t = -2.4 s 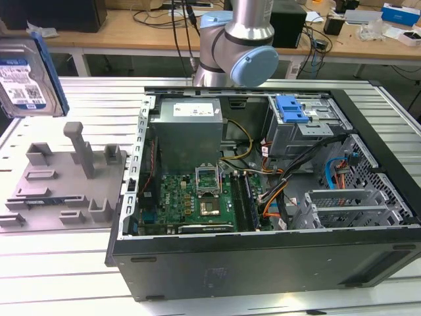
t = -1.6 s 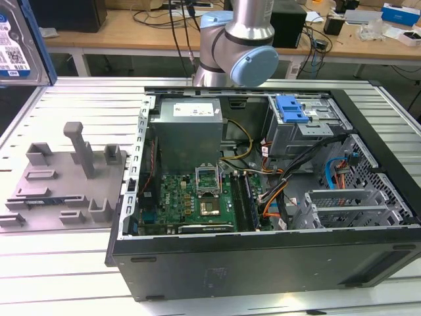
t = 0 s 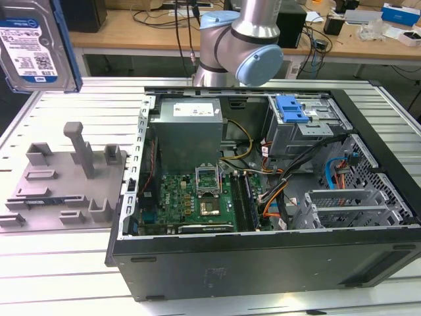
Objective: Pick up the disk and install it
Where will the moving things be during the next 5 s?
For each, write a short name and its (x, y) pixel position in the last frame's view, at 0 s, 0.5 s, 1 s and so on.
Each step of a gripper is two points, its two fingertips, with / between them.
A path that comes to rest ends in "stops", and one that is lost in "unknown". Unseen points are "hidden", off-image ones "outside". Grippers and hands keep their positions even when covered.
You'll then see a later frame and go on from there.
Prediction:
hard disk in blue caddy: (34, 45) (48, 49) (63, 54) (78, 58) (93, 63) (111, 68) (134, 75) (162, 82) (186, 87) (210, 92) (234, 97)
gripper: (4, 15)/outside (21, 18)/(13, 25) (39, 23)/(32, 30) (58, 28)/(51, 36) (74, 33)/(69, 41) (90, 37)/(85, 46) (117, 45)/(114, 54) (144, 50)/(143, 61) (167, 55)/(166, 66) (191, 59)/(192, 71) (214, 64)/(216, 75)

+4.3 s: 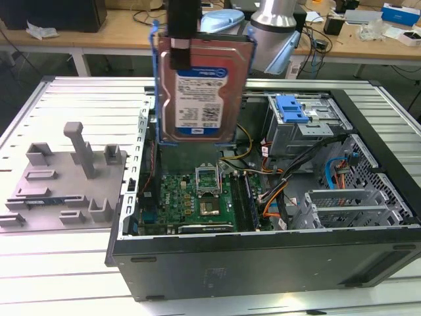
hard disk in blue caddy: (201, 90) (225, 95) (246, 100) (255, 101) (264, 103) (273, 104) (282, 106) (285, 105) (286, 104) (287, 105) (289, 107)
gripper: (183, 58)/(184, 69) (205, 62)/(208, 74) (229, 66)/(233, 78) (261, 71)/(267, 84) (263, 71)/(270, 84) (264, 71)/(271, 84) (265, 71)/(271, 84) (265, 72)/(271, 84) (266, 70)/(273, 83) (267, 71)/(273, 85) (268, 73)/(274, 88)

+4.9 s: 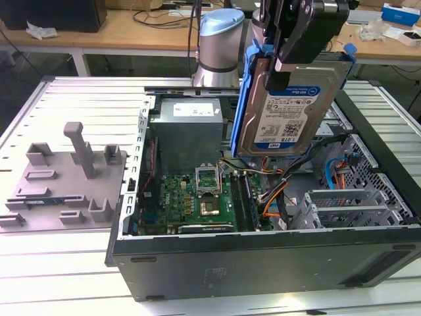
hard disk in blue caddy: (288, 107) (292, 108) (298, 111) (309, 117) (320, 124) (331, 127) (343, 130) (355, 132) (368, 137) (377, 139) (383, 141)
gripper: (268, 73)/(274, 88) (269, 74)/(275, 88) (277, 76)/(284, 90) (288, 82)/(295, 97) (300, 89)/(309, 105) (317, 94)/(326, 110) (330, 97)/(341, 113) (341, 99)/(352, 116) (352, 103)/(363, 120) (361, 106)/(373, 122) (367, 108)/(378, 125)

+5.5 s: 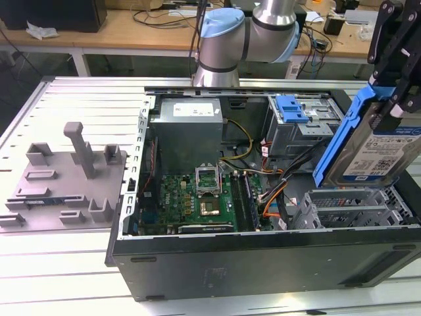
hard disk in blue caddy: (385, 143) (385, 144) (385, 145) (384, 147) (384, 147) (384, 148) (385, 148) (385, 149) (385, 150) (384, 151) (383, 152)
gripper: (370, 110)/(380, 126) (370, 112)/(380, 128) (369, 114)/(379, 130) (368, 114)/(379, 131) (369, 115)/(380, 131) (369, 115)/(380, 131) (369, 115)/(380, 132) (369, 116)/(380, 132) (369, 117)/(380, 133) stops

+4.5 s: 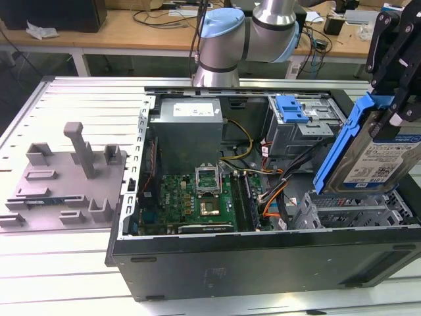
hard disk in blue caddy: (384, 151) (383, 152) (382, 154) (380, 157) (378, 160) (377, 162) (375, 165) (372, 169) (370, 173) (366, 178) (360, 186)
gripper: (368, 118)/(380, 134) (368, 119)/(379, 136) (366, 122)/(377, 138) (366, 124)/(377, 140) (365, 126)/(376, 142) (363, 129)/(374, 145) (361, 134)/(371, 150) (357, 139)/(368, 155) (354, 144)/(364, 161) (351, 150)/(361, 166) (348, 155)/(358, 171)

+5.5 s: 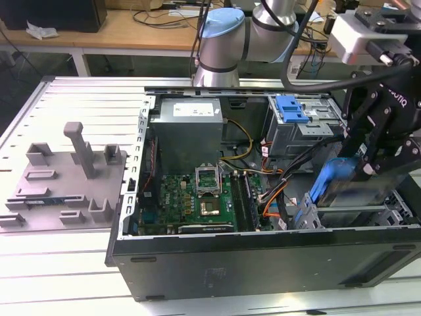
hard disk in blue caddy: (353, 196) (345, 207) (336, 217) (333, 222) stops
gripper: (346, 158)/(356, 175) (345, 154)/(358, 178) (345, 154)/(358, 178) (345, 154)/(358, 178) (345, 154)/(358, 178) (338, 144)/(351, 164) (336, 141)/(351, 159) (340, 143)/(357, 157) (338, 139)/(354, 151) (335, 140)/(348, 152) (331, 131)/(344, 138)

